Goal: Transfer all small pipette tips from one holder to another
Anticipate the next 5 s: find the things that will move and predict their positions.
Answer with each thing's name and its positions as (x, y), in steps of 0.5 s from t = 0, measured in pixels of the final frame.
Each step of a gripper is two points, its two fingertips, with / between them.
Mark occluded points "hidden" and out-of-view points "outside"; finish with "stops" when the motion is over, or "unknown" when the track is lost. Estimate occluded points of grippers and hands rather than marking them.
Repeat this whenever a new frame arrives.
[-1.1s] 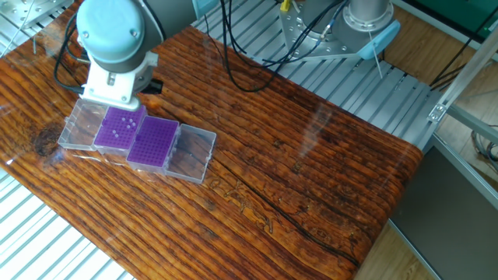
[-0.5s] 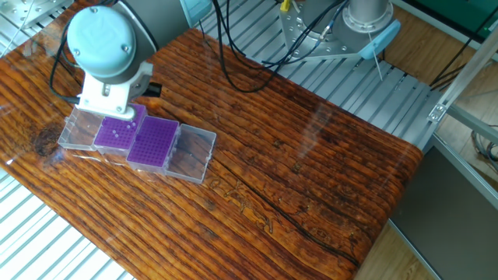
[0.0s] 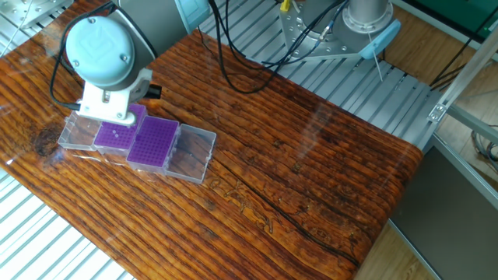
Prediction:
gripper: (134, 93)/(133, 93) (133, 95)/(133, 95) (132, 98)/(132, 97) (131, 102)/(130, 102) (130, 107)/(130, 107) (129, 109)/(129, 109) (129, 111)/(129, 111) (129, 113)/(127, 112) (133, 113)/(125, 112) (130, 118)/(129, 118) (135, 137)/(134, 137)

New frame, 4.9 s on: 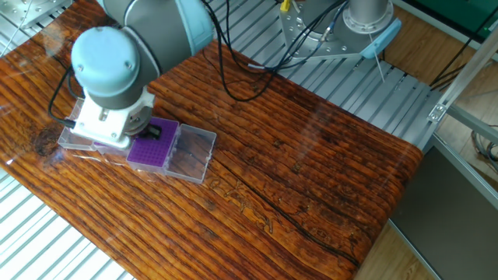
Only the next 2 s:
gripper: (134, 134)/(133, 134) (138, 138)/(137, 137) (142, 138)/(141, 138) (143, 150)/(143, 150) (144, 162)/(143, 162)

